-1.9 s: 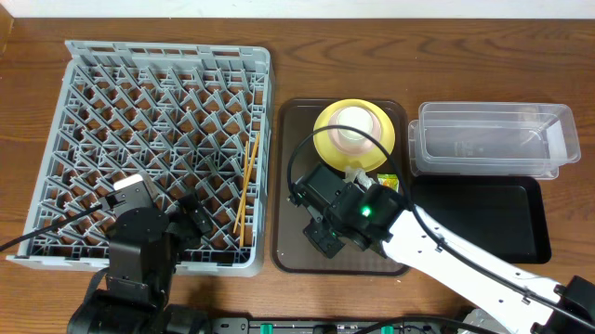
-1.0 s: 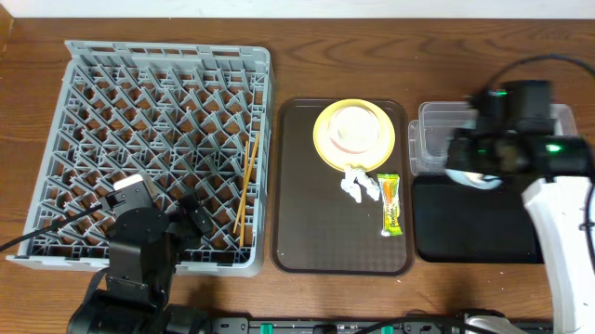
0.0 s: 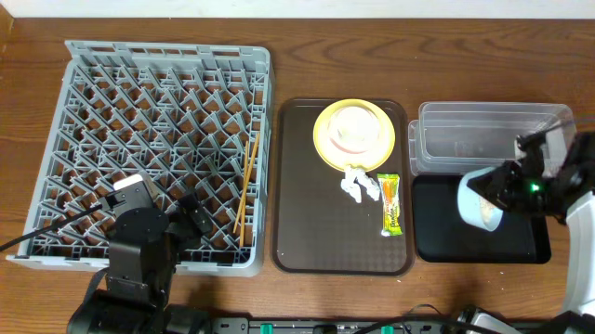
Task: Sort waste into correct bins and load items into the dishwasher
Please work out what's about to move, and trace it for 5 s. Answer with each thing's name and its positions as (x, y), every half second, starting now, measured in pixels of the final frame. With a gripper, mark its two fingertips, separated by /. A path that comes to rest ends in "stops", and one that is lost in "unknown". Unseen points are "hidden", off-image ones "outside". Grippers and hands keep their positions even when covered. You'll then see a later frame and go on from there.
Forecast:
light blue bowl: (482, 199) (486, 200) (489, 198) (488, 194) (487, 193) (487, 194) (486, 194) (471, 191) (447, 184) (389, 197) (328, 216)
robot's right gripper: (470, 183)/(470, 183) (486, 194)/(486, 194) (500, 185)/(500, 185) (497, 187)/(497, 187) (498, 186)/(498, 186) (499, 185)/(499, 185) (499, 185)/(499, 185) (498, 186)/(498, 186) (471, 172)/(471, 172) (374, 200)/(374, 200) (305, 232)/(305, 232)

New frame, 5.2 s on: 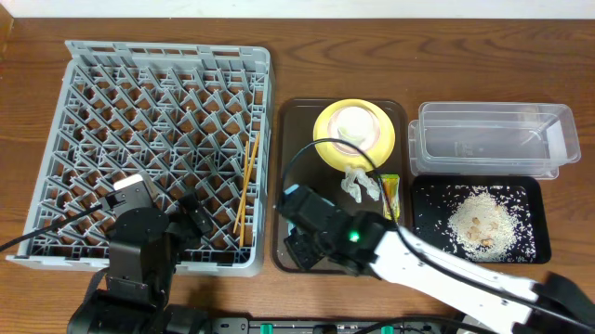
crumpled white tissue: (360, 185) (360, 185) (360, 185) hidden hidden hidden hidden hidden hidden hidden (470, 140)
robot's right gripper: (295, 240)/(295, 240) (287, 244)/(305, 232) (314, 204)/(347, 187) (340, 194)/(383, 181) (339, 187)/(381, 175) (336, 185)/(375, 175) (338, 189)/(375, 179) (351, 189)/(362, 186) (385, 151)/(385, 151) (499, 122)/(499, 122) (461, 122)/(502, 137)

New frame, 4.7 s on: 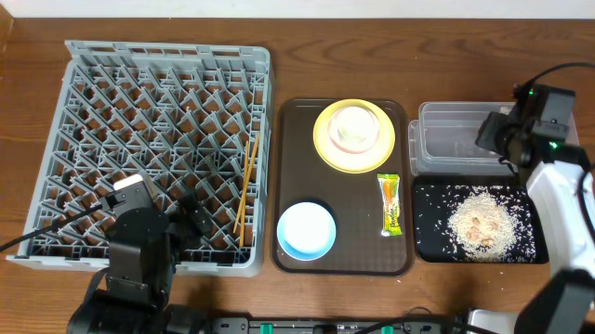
yellow-green snack wrapper: (390, 204) (390, 204) (390, 204) (390, 204) (390, 204) (389, 204) (401, 198) (462, 160) (516, 133) (510, 143) (505, 151)
robot's right gripper: (484, 126)/(495, 131) (456, 117)/(497, 131) (358, 184)/(401, 173) (333, 224)/(362, 208) (363, 209)/(389, 204) (379, 209)/(402, 207) (391, 212)/(391, 212) (412, 142)/(412, 142) (525, 122)/(535, 130) (509, 128)/(550, 157) (516, 155)/(565, 191)

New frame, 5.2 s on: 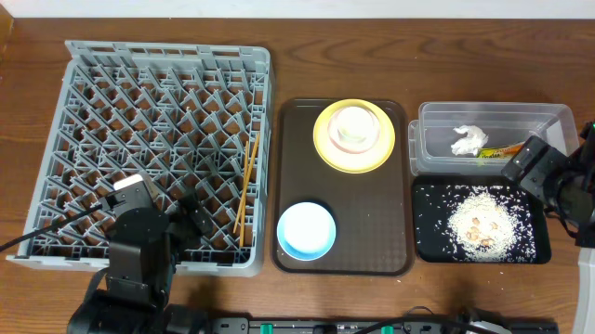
light blue bowl: (306, 231) (306, 231) (306, 231) (306, 231) (306, 231) (306, 231) (306, 231) (306, 231) (304, 231) (301, 234) (314, 204)
robot's left gripper: (141, 209)/(191, 190) (133, 197)/(182, 175) (180, 177)/(205, 171) (249, 225)/(260, 224) (304, 212)/(349, 218) (331, 239)/(353, 245) (324, 242)/(341, 247) (318, 240)/(331, 245) (320, 242)/(329, 245) (324, 243)/(326, 243) (344, 208)/(346, 208)

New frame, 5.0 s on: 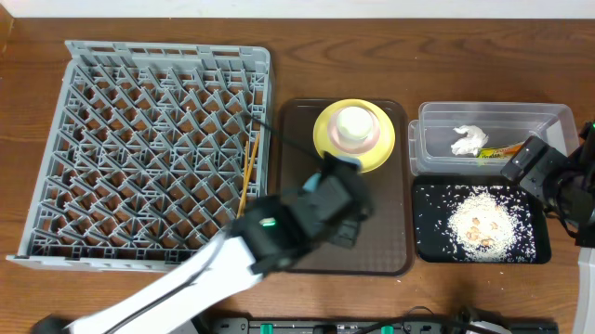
light blue bowl: (314, 204) (268, 168) (291, 186) (325, 204) (337, 207) (337, 207) (337, 207) (330, 208) (333, 185) (274, 113) (246, 94)
robot's left gripper: (344, 208)/(346, 208) (274, 155)/(275, 155) (248, 129)/(249, 128) (250, 163)/(257, 160) (322, 176)/(352, 191) (353, 216)/(372, 229) (344, 221)/(357, 229) (348, 221)/(350, 222) (362, 191)/(364, 192) (287, 100)/(288, 100) (248, 63)/(248, 62)

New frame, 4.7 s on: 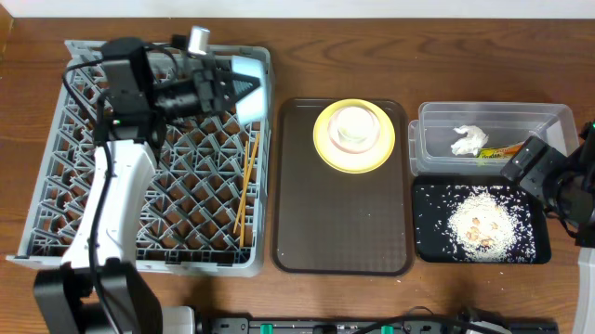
light blue bowl: (249, 90) (245, 96) (230, 103) (219, 103) (212, 105) stops
robot's left gripper: (256, 78)/(256, 77) (249, 68)/(249, 67) (224, 87)/(220, 71) (200, 87)/(191, 64) (188, 81)/(178, 59) (188, 83)/(179, 60) (191, 42)/(192, 37) (260, 96)/(283, 80) (307, 102)/(360, 116) (361, 124)/(375, 131) (361, 121)/(375, 128)

